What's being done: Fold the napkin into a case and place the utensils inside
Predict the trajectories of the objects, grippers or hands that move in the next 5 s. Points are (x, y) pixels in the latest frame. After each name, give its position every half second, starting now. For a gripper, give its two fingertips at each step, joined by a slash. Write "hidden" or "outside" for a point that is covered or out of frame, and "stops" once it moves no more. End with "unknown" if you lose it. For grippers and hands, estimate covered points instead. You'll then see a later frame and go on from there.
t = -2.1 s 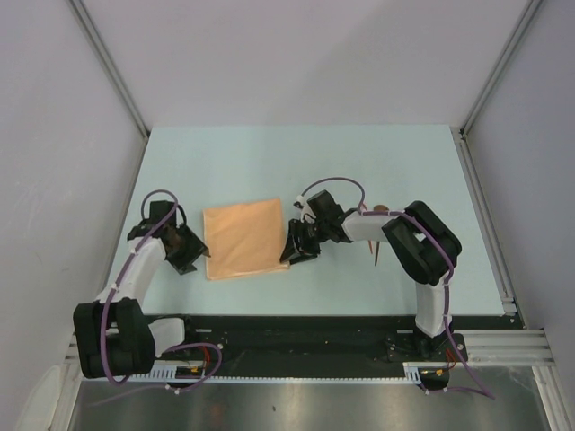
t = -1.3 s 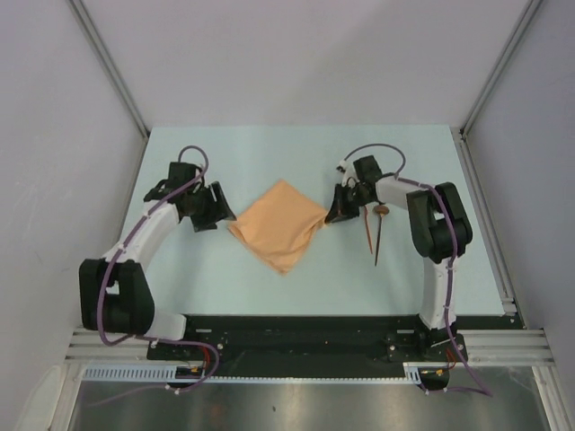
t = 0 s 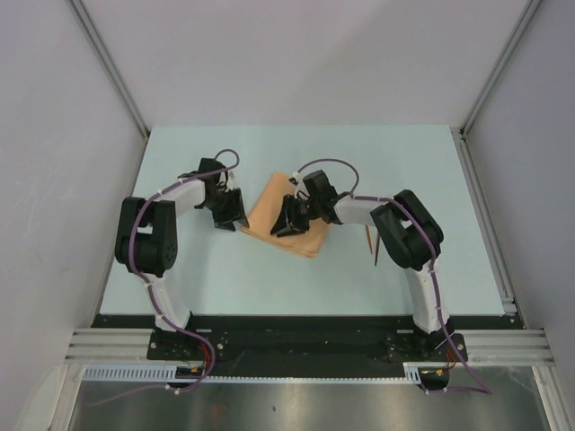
orange napkin: (290, 215) (290, 215) (291, 224) (292, 237) (293, 242) stops
robot's left gripper: (236, 229)/(247, 226) (244, 228)/(246, 227) (262, 265)/(262, 265) (258, 285)/(271, 276) (262, 244)/(265, 243) (252, 225)/(253, 225) (250, 223)/(250, 223) (249, 223)/(249, 223) (249, 223)/(249, 223) (254, 221)/(260, 219) (262, 261)/(270, 259)
robot's right gripper: (272, 233)/(278, 234) (302, 228)/(311, 231) (322, 248)/(333, 252) (342, 258)/(350, 261) (342, 263)/(347, 264) (282, 242)/(283, 242) (255, 239)/(255, 239) (247, 252)/(247, 252) (254, 281)/(254, 281) (291, 225)/(292, 225) (294, 205)/(296, 206)

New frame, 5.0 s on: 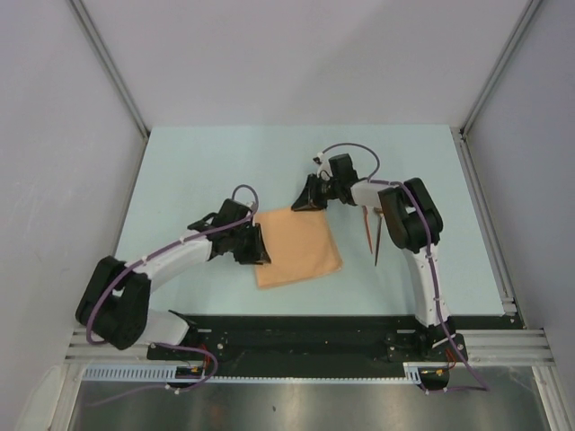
robot's left gripper: (263, 262)/(269, 260) (250, 278)/(264, 275) (245, 279)/(262, 274) (244, 278)/(256, 275) (246, 283)/(258, 279) (253, 277)/(261, 274) (264, 277)/(267, 277) (265, 278)/(268, 277) (250, 272)/(266, 268) (261, 252)/(267, 250) (260, 257)/(260, 257)
robot's right gripper: (293, 208)/(295, 209) (313, 216)/(329, 219) (331, 249)/(354, 252) (333, 222)/(341, 224) (333, 209)/(335, 210) (336, 226)/(354, 230) (338, 266)/(347, 268) (341, 267)/(344, 268) (331, 256)/(331, 256) (288, 214)/(288, 214) (278, 212)/(278, 212)

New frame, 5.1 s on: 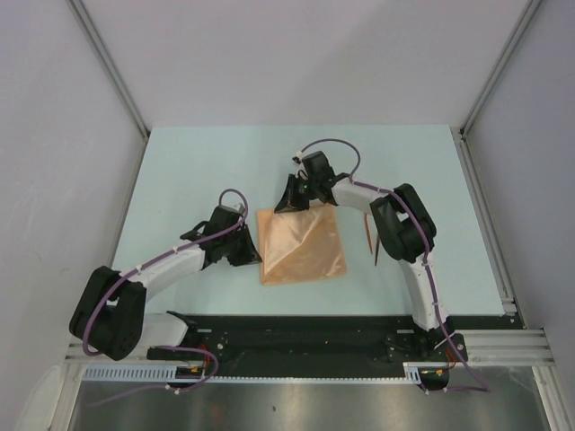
robot's left gripper: (260, 260)/(260, 260) (261, 269)/(261, 269) (264, 272)/(264, 272) (264, 273)/(264, 273) (248, 273)/(258, 270) (273, 262)/(273, 262) (270, 277)/(270, 277) (267, 260)/(280, 257) (248, 219)/(266, 212) (257, 220)/(265, 218) (262, 219)/(265, 217)
robot's right gripper: (277, 211)/(277, 211) (272, 211)/(272, 211) (268, 213)/(268, 213) (265, 211)/(265, 211) (262, 207)/(274, 209) (308, 212)/(313, 213) (316, 208)/(318, 209) (319, 201)/(323, 203) (298, 203)/(324, 199) (262, 262)/(279, 253) (255, 275)/(261, 270)

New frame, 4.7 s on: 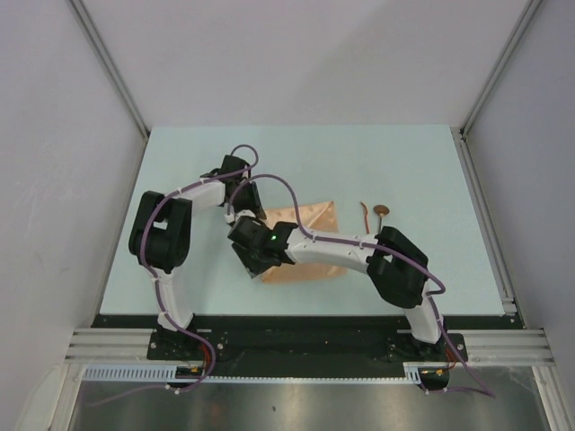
orange napkin: (300, 243) (300, 243) (300, 243) (300, 243) (297, 243) (279, 244) (260, 245) (236, 247) (234, 250) (244, 251) (261, 246)
robot's left gripper: (260, 219)/(265, 217) (263, 218)/(266, 217) (264, 218)/(265, 217) (264, 218)/(265, 218) (265, 218)/(265, 218) (265, 218)/(265, 218) (253, 216)/(253, 216) (185, 190)/(185, 190) (235, 196)/(235, 196) (280, 211)/(280, 211) (285, 198)/(310, 191)
robot's right gripper: (252, 270)/(264, 263) (260, 276)/(268, 270) (255, 276)/(270, 265) (258, 276)/(267, 269) (262, 278)/(270, 272) (268, 273)/(268, 273) (251, 262)/(251, 262) (184, 261)/(184, 261) (225, 258)/(225, 258) (286, 267)/(286, 267) (308, 273)/(320, 275)

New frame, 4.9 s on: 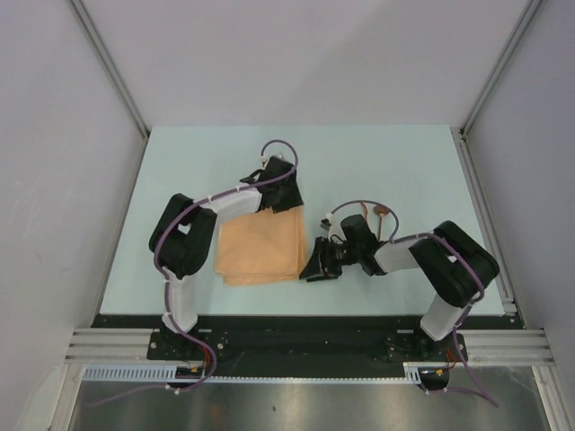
robot's left gripper: (289, 207)/(302, 203) (291, 214)/(303, 214) (286, 257)/(300, 259) (287, 266)/(302, 269) (295, 271)/(295, 271) (303, 269)/(303, 269) (307, 272)/(307, 272) (305, 271)/(311, 272) (268, 226)/(278, 225) (242, 218)/(242, 218) (237, 211)/(248, 207)
robot's right gripper: (300, 275)/(307, 278) (321, 247)/(331, 249) (309, 270)/(314, 271) (309, 274)/(310, 274) (310, 273)/(310, 273) (310, 274)/(310, 274) (310, 274)/(310, 274) (309, 273)/(311, 274) (311, 250)/(323, 250) (303, 265)/(304, 266) (307, 256)/(310, 256)

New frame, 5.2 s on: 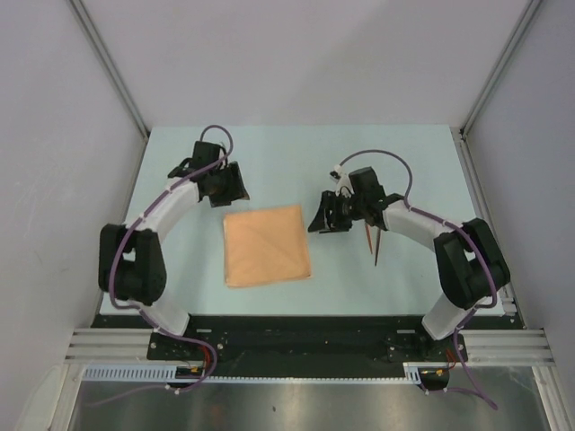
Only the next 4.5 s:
orange napkin: (266, 246) (266, 246) (266, 246) (270, 247) (283, 245) (285, 245) (285, 245) (285, 245) stops
robot's left gripper: (231, 203)/(247, 198) (218, 214)/(236, 207) (218, 222)/(236, 215) (219, 223)/(237, 216) (230, 226)/(248, 220) (234, 227)/(242, 225) (206, 217)/(226, 206) (189, 226)/(206, 210) (203, 239)/(220, 222) (229, 243)/(247, 227)
robot's right gripper: (309, 230)/(320, 231) (296, 254)/(315, 251) (300, 270)/(311, 270) (311, 268)/(311, 268) (326, 256)/(338, 256) (278, 238)/(298, 229) (238, 273)/(256, 261) (247, 270)/(256, 264) (252, 266)/(252, 266) (265, 260)/(265, 260)

